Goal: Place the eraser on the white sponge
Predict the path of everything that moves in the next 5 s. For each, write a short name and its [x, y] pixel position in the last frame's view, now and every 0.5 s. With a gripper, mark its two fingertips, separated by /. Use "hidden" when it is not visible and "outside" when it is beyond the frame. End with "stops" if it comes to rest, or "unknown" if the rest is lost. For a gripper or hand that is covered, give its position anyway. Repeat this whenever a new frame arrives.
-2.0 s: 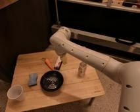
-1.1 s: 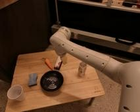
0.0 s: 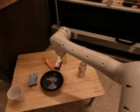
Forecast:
robot's right gripper: [58, 51]/[66, 63] [58, 51]/[66, 63] [58, 50]/[67, 62] [60, 48]/[69, 60] [60, 48]/[69, 60] [61, 46]/[68, 59] [59, 43]/[59, 57] [61, 43]/[58, 57] [63, 44]/[59, 58] [66, 44]/[58, 55] [68, 47]/[54, 50]

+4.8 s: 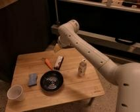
rectangular whiteboard eraser: [59, 63] [59, 63] [59, 63] [59, 63] [59, 63] [59, 63] [60, 62] [59, 58] [53, 51] [38, 44] [27, 45]
robot's right gripper: [68, 45]/[55, 52] [69, 51]/[54, 50] [66, 54]/[52, 53] [64, 57]/[51, 56] [63, 61]/[51, 59] [64, 65]/[53, 62] [62, 62]/[59, 61] [60, 58]/[57, 58] [52, 50]/[49, 52] [36, 43]/[33, 45] [27, 40]/[25, 43]

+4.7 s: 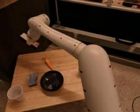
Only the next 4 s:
rectangular whiteboard eraser: [30, 41] [26, 48] [21, 56] [17, 64] [24, 70] [26, 72] [29, 73] [30, 76] [29, 77]
robot's right gripper: [31, 42]/[29, 44] [27, 41]/[25, 44] [24, 50]/[22, 53] [21, 65]/[19, 69] [27, 69]/[25, 73] [29, 69]/[27, 73] [32, 73]/[30, 77] [32, 73]/[29, 80] [33, 71]/[26, 84]

